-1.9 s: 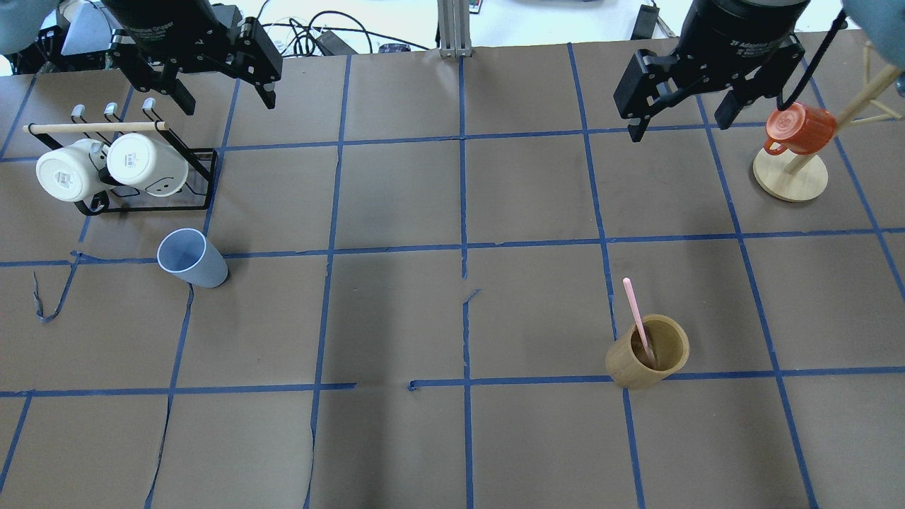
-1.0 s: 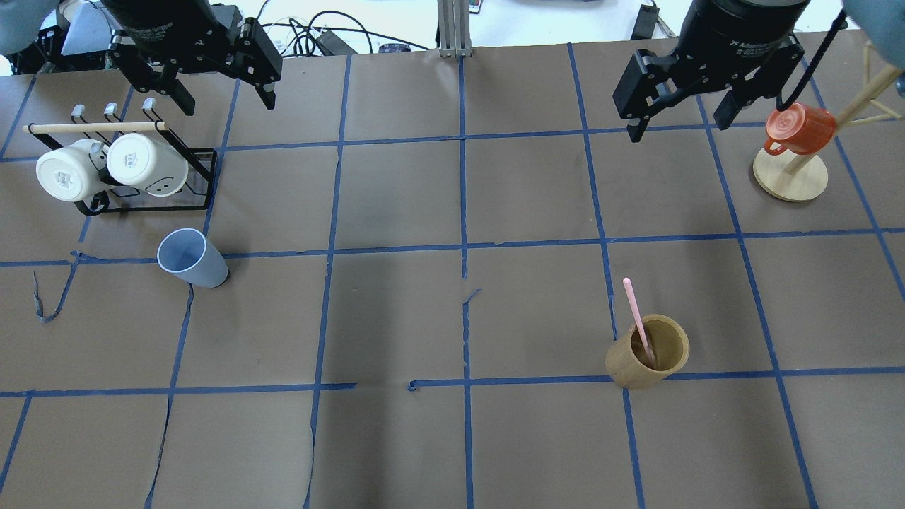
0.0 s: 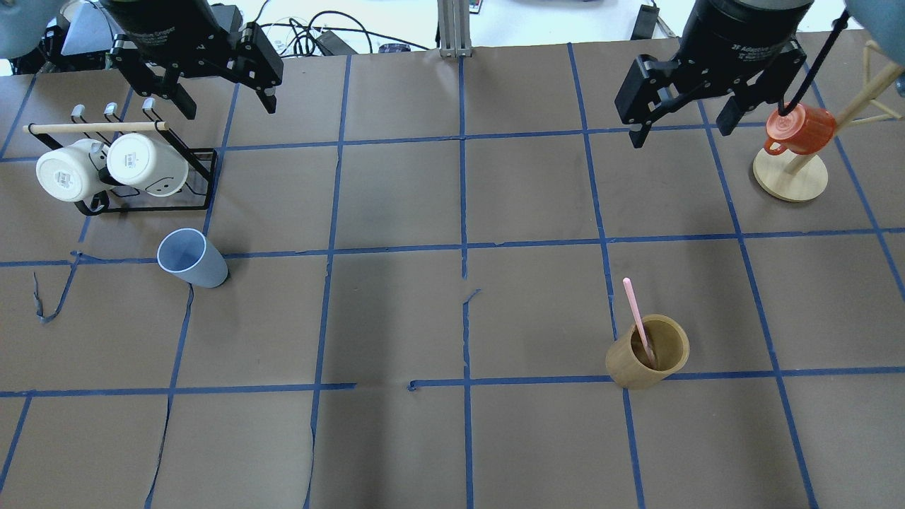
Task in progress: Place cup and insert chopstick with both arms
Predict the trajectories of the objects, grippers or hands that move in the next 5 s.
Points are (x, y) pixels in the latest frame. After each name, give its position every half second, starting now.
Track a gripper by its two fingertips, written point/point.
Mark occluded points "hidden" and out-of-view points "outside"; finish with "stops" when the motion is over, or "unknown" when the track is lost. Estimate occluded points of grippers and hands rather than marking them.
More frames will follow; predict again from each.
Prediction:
light blue cup: (192, 257) (192, 257) (192, 257) (192, 257) (192, 257) (192, 257) (201, 247) (293, 223) (407, 223) (449, 226) (462, 224)
robot's left gripper: (197, 114)/(270, 107) (200, 119)/(272, 113) (196, 136)/(266, 132) (190, 202)/(249, 201) (188, 241)/(240, 244) (187, 260)/(228, 262) (216, 251)/(219, 251) (303, 213)/(306, 212) (434, 213)/(436, 212) (471, 216)/(474, 214) (474, 216)/(486, 207)
robot's right gripper: (638, 141)/(719, 129) (638, 142)/(719, 131) (639, 142)/(719, 131) (639, 143)/(719, 132) (633, 169)/(711, 159) (632, 210)/(707, 200) (636, 240)/(709, 226) (627, 248)/(695, 230) (618, 269)/(682, 252) (612, 271)/(675, 254) (604, 285)/(664, 268)

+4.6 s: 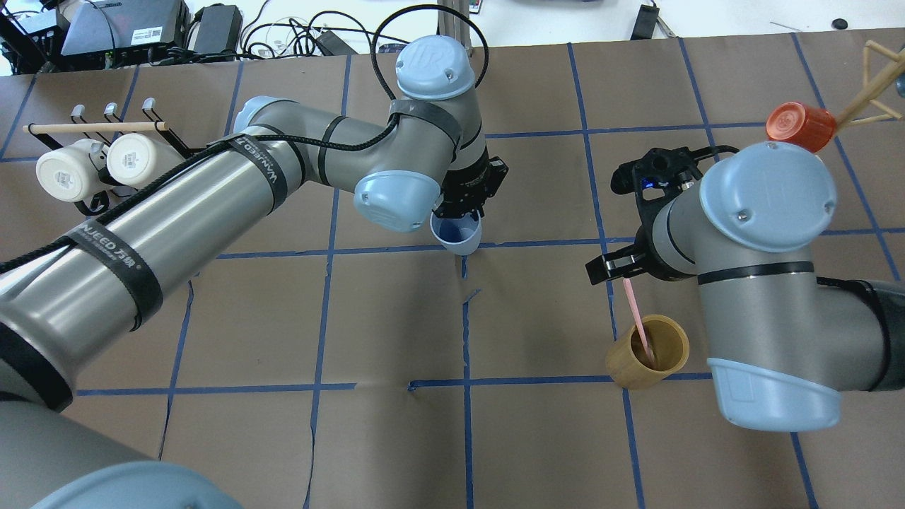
pink chopstick: (641, 324) (641, 324) (641, 324) (641, 324) (641, 324) (639, 323) (635, 321) (647, 308) (654, 278) (653, 219) (576, 147)
robot's left gripper: (475, 214)/(477, 213) (471, 217)/(489, 205) (441, 188)/(488, 162) (317, 134)/(380, 123) (247, 174)/(313, 173) (213, 173)/(281, 171) (182, 165)/(254, 160) (170, 163)/(244, 156) (171, 160)/(244, 153) stops
robot's right gripper: (607, 271)/(670, 253) (607, 290)/(661, 275) (616, 288)/(655, 277) (618, 286)/(650, 278) (619, 286)/(647, 278) (624, 284)/(640, 280) (630, 278)/(636, 276) (641, 259)/(648, 257) (652, 223)/(659, 221) (652, 158)/(660, 156) (579, 85)/(586, 83)

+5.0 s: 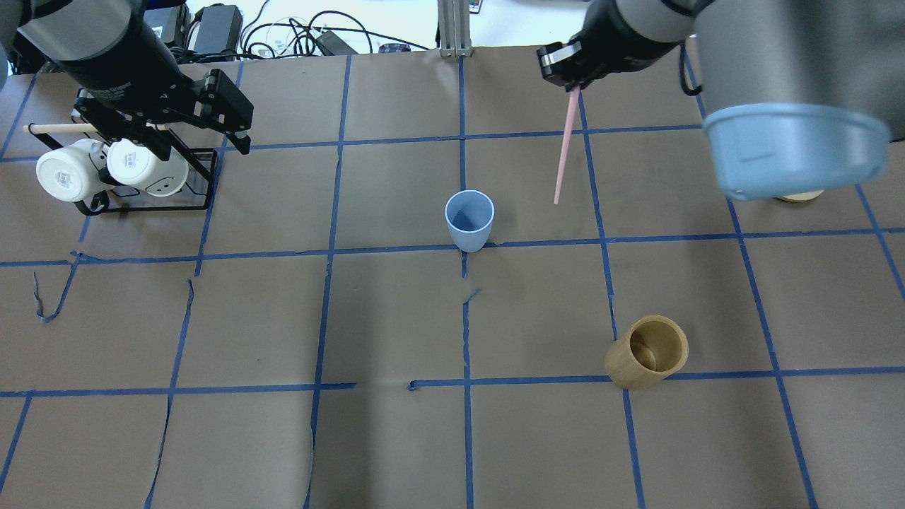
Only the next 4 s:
pink chopstick: (566, 143) (514, 141) (479, 145) (474, 157) (465, 170) (456, 182) stops
robot's right gripper: (568, 83)/(575, 81) (491, 78)/(498, 77) (476, 96)/(483, 94) (471, 109)/(477, 108) (441, 115)/(464, 111) (442, 115)/(508, 106) (518, 161)/(589, 156) (606, 202)/(685, 197) (638, 209)/(719, 207)

